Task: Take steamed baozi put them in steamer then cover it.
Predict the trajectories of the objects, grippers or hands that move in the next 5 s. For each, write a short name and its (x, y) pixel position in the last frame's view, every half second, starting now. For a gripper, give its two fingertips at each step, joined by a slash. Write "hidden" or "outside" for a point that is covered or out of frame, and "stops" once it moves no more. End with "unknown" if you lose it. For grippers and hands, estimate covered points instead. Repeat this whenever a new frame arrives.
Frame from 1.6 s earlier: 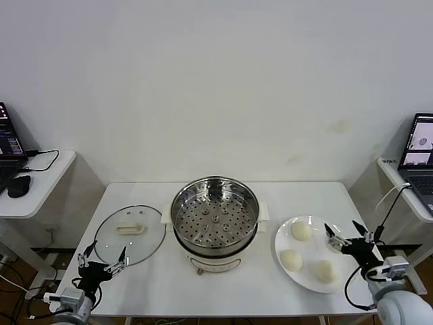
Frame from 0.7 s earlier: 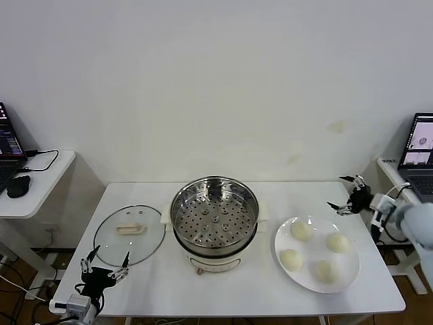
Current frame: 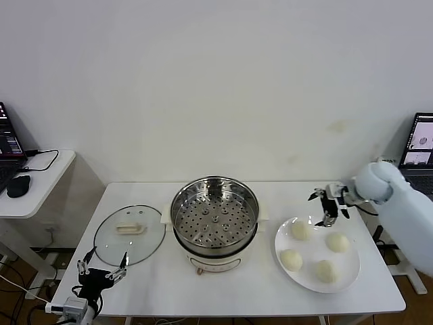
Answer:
white baozi: (302, 231) (302, 231) (302, 231) (302, 231) (301, 230) (298, 216) (287, 191) (248, 155) (225, 167) (217, 178) (211, 188)
robot's left gripper: (96, 246)/(126, 251) (98, 247)/(127, 252) (99, 247)/(129, 253) (101, 248)/(130, 254) (102, 249)/(131, 254) (103, 249)/(132, 254) (98, 246)/(128, 252) (87, 247)/(117, 251) (85, 251)/(116, 255) (86, 254)/(117, 257) (85, 256)/(116, 260)
robot's right gripper: (305, 206)/(312, 229) (303, 214)/(313, 235) (301, 220)/(309, 241) (301, 221)/(308, 242) (300, 223)/(305, 239) (301, 213)/(304, 228) (277, 165)/(282, 180) (233, 151)/(242, 165) (216, 167)/(231, 175) (209, 180)/(225, 183) (202, 190)/(218, 193)

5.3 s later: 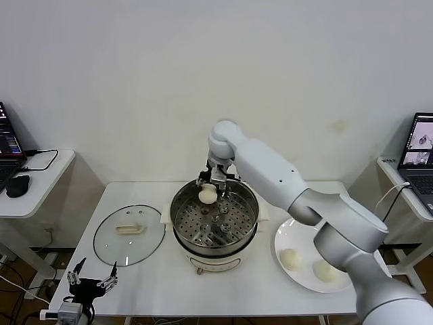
robot's left gripper: (86, 257)/(117, 260) (87, 257)/(117, 261) (90, 257)/(121, 261) (96, 258)/(126, 262) (98, 258)/(128, 263) (99, 259)/(128, 264) (99, 261)/(129, 266) (98, 262)/(128, 268) (100, 263)/(129, 268) stops
robot's right gripper: (202, 194)/(218, 197) (199, 192)/(222, 198) (210, 170)/(231, 186) (263, 168)/(274, 192) (299, 199)/(306, 223) (300, 226)/(307, 250) (296, 241)/(305, 266) (290, 246)/(299, 270) (288, 248)/(297, 272) (289, 251)/(297, 273) (294, 246)/(299, 265)

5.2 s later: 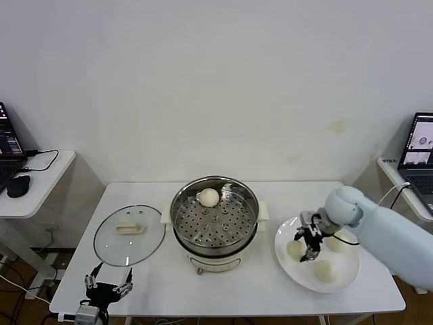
white baozi: (296, 250) (302, 218) (261, 192) (218, 195) (198, 208) (191, 214) (190, 217) stops
robot's left gripper: (104, 261)/(133, 266) (103, 255)/(132, 259) (99, 251)/(129, 255) (95, 250)/(125, 253) (96, 250)/(126, 253) (97, 250)/(127, 253) (97, 250)/(127, 253) (95, 251)/(126, 254) (98, 251)/(129, 255) (102, 256)/(132, 259) (102, 258)/(132, 262)
robot's right gripper: (301, 236)/(306, 256) (295, 201)/(300, 221) (248, 181)/(254, 200) (210, 194)/(216, 211) (195, 204)/(201, 221) (190, 209)/(195, 226) (190, 201)/(197, 223) (220, 183)/(229, 207) (283, 192)/(294, 217) (318, 230)/(330, 255) (325, 248)/(337, 273)

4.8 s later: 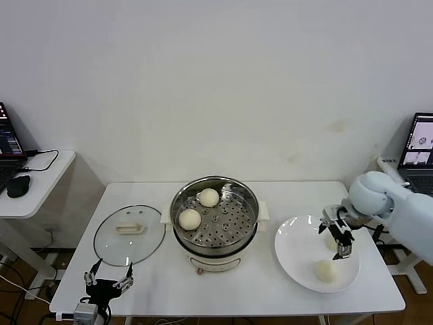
white baozi: (326, 272) (326, 272) (326, 272) (326, 272) (327, 269) (326, 252) (298, 209) (248, 186) (216, 193) (213, 214) (215, 230)
robot's right gripper: (323, 240)/(335, 265) (325, 252)/(337, 278) (325, 259)/(337, 284) (324, 260)/(335, 285) (326, 263)/(334, 282) (325, 242)/(332, 259) (288, 193)/(296, 210) (231, 175)/(245, 189) (206, 196)/(225, 203) (206, 217)/(225, 218) (206, 235)/(226, 234)

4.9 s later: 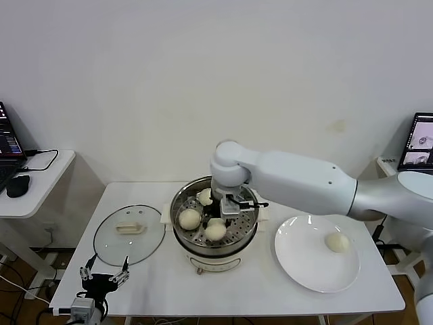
robot's left gripper: (97, 252)/(128, 255) (97, 252)/(128, 255) (100, 251)/(130, 253) (106, 250)/(135, 254) (109, 253)/(138, 257) (107, 254)/(136, 259) (105, 255)/(134, 260) (107, 256)/(135, 261) stops
robot's right gripper: (206, 233)/(226, 233) (202, 233)/(225, 232) (204, 211)/(232, 216) (259, 176)/(275, 199) (318, 193)/(323, 218) (334, 213)/(340, 237) (333, 224)/(342, 247) (334, 227)/(342, 249) (336, 232)/(344, 254) (334, 231)/(341, 254) (336, 232)/(341, 248)

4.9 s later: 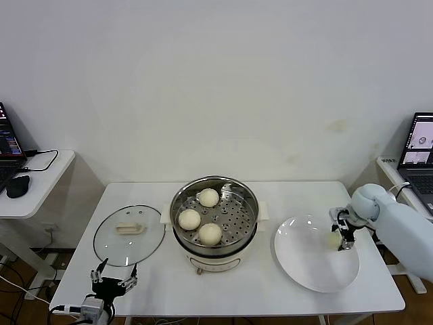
white baozi: (336, 240) (335, 230) (303, 210) (264, 188) (240, 195) (235, 205) (233, 211) stops
robot's left gripper: (108, 257)/(137, 262) (109, 254)/(138, 259) (105, 246)/(134, 252) (102, 240)/(132, 246) (99, 238)/(129, 244) (100, 240)/(130, 245) (101, 240)/(131, 246) (102, 238)/(132, 243) (102, 238)/(133, 240) (104, 231)/(135, 234) (98, 213)/(127, 223)
robot's right gripper: (335, 232)/(341, 250) (335, 225)/(339, 240) (299, 195)/(302, 210) (262, 183)/(265, 199) (239, 190)/(243, 205) (234, 201)/(237, 216) (233, 203)/(237, 219) (237, 182)/(241, 205) (264, 137)/(254, 161) (306, 131)/(282, 144) (334, 186)/(309, 186)

